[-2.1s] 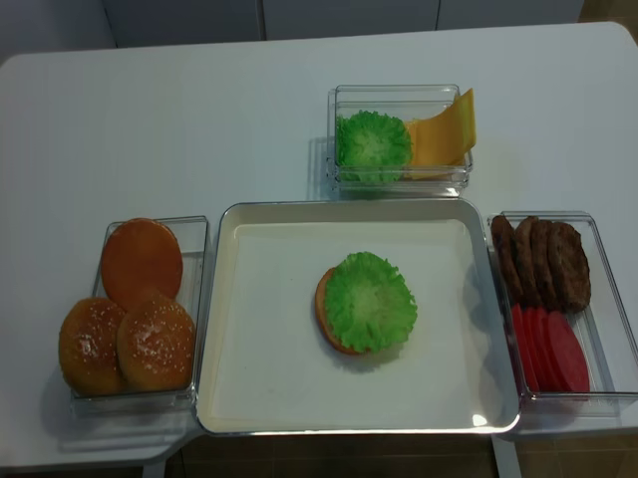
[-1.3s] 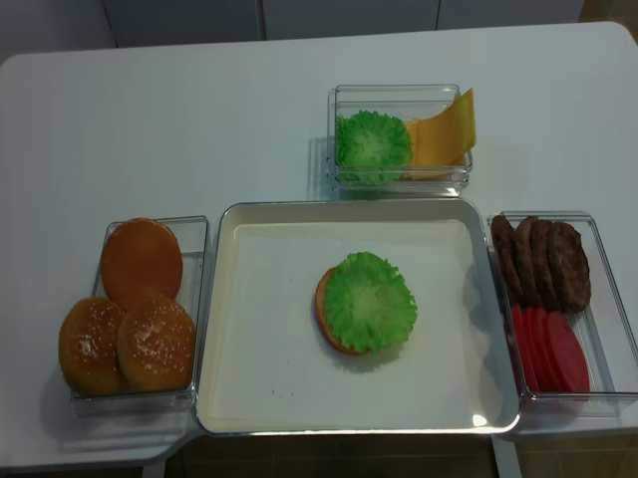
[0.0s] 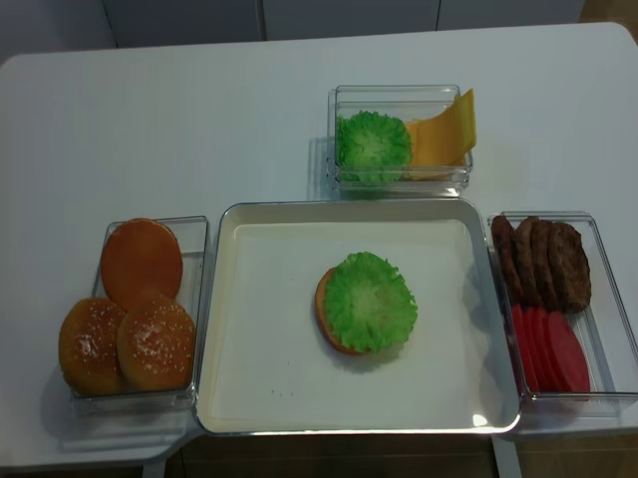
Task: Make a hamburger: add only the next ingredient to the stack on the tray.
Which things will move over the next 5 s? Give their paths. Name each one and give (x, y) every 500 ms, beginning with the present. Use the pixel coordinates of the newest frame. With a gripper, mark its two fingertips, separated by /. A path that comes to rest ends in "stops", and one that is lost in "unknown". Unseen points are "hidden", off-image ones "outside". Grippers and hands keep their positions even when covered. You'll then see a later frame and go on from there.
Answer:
red tomato slice: (525, 348) (525, 348) (525, 348) (525, 348) (525, 348) (525, 348) (525, 348) (525, 347) (526, 343) (527, 325) (522, 269)
black robot gripper: outside outside outside (550, 345)/(586, 337) (512, 348)/(543, 341) (514, 344)/(543, 337) (520, 346)/(540, 341) (521, 346)/(535, 342) (522, 337)/(535, 333) (523, 313)/(535, 310) (517, 255)/(531, 252)

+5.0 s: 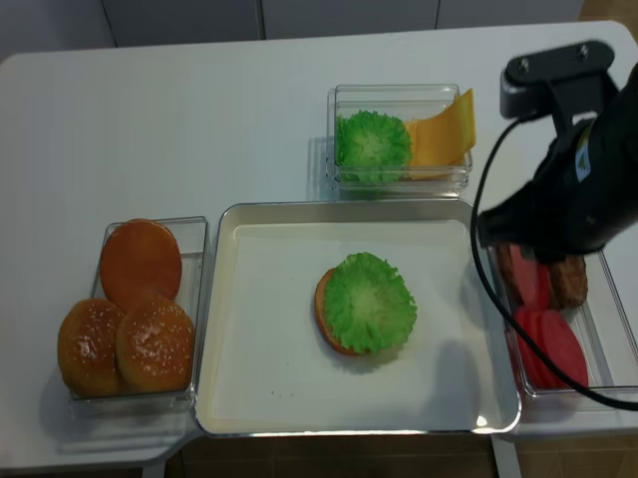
red tomato slice: (529, 272) (438, 238) (419, 249) (402, 262) (385, 275) (386, 279) (384, 282) (379, 284) (377, 286) stops
black robot gripper: (524, 258)/(538, 255) (432, 225)/(446, 223) (412, 238)/(425, 236) (395, 253)/(407, 250) (378, 268)/(389, 264) (379, 270)/(391, 266) (378, 273)/(390, 269) (373, 276)/(384, 272) (370, 279)/(382, 274) (370, 280)/(382, 275) (366, 285)/(385, 276)

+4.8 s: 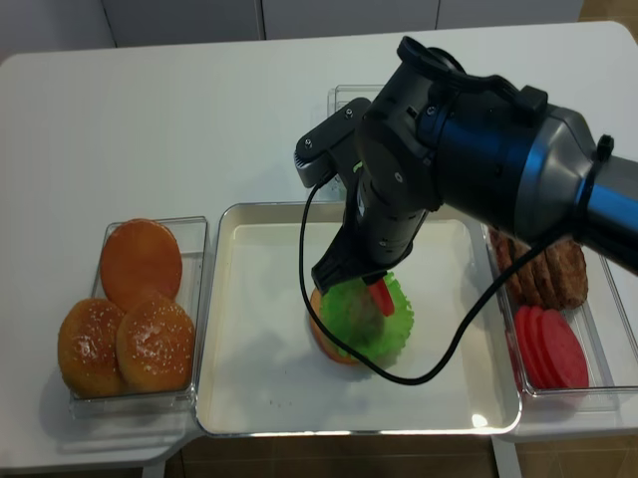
red tomato slice: (378, 287) (372, 294) (366, 302) (358, 309) (350, 316) stops
black robot gripper: (371, 281)/(383, 276) (361, 290)/(387, 276) (351, 301)/(393, 276) (396, 259)/(440, 239) (441, 217)/(487, 202) (559, 220)/(591, 209) outside outside outside outside outside

